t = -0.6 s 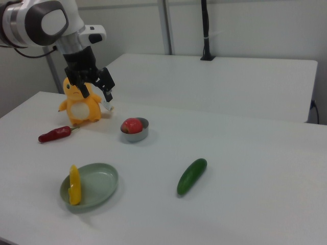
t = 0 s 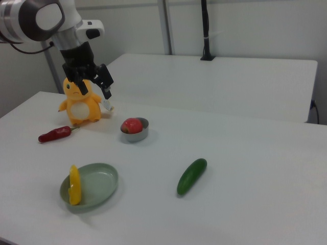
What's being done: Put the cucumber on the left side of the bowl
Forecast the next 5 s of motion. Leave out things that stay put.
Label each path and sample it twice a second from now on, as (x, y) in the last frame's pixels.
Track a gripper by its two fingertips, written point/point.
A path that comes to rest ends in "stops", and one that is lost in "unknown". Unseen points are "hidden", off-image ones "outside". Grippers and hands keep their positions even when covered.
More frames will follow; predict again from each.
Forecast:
gripper: (109, 98)/(88, 94) (107, 102)/(86, 98) (107, 102)/(86, 98) (107, 102)/(86, 98) (107, 102)/(86, 98) (132, 108)/(110, 103) (165, 130)/(144, 126) (189, 148)/(168, 145) (207, 170)/(186, 166) (207, 176)/(186, 172) (204, 185)/(187, 182)

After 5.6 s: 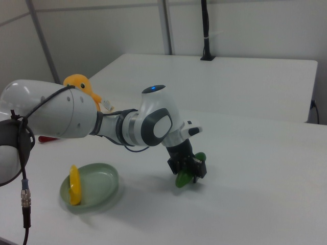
green cucumber: (191, 169) (155, 143) (120, 116) (111, 114) (107, 117) (104, 120) (105, 124) (107, 129) (110, 134) stops
gripper: (198, 183)/(193, 183) (180, 149)/(176, 149) (129, 123)/(125, 123) (103, 131)/(99, 130) (107, 130)/(102, 128) (110, 126)/(104, 124) (114, 130)/(103, 128) (115, 128)/(103, 126) (112, 114)/(97, 112) (99, 111)/(82, 109) (112, 106)/(94, 99)

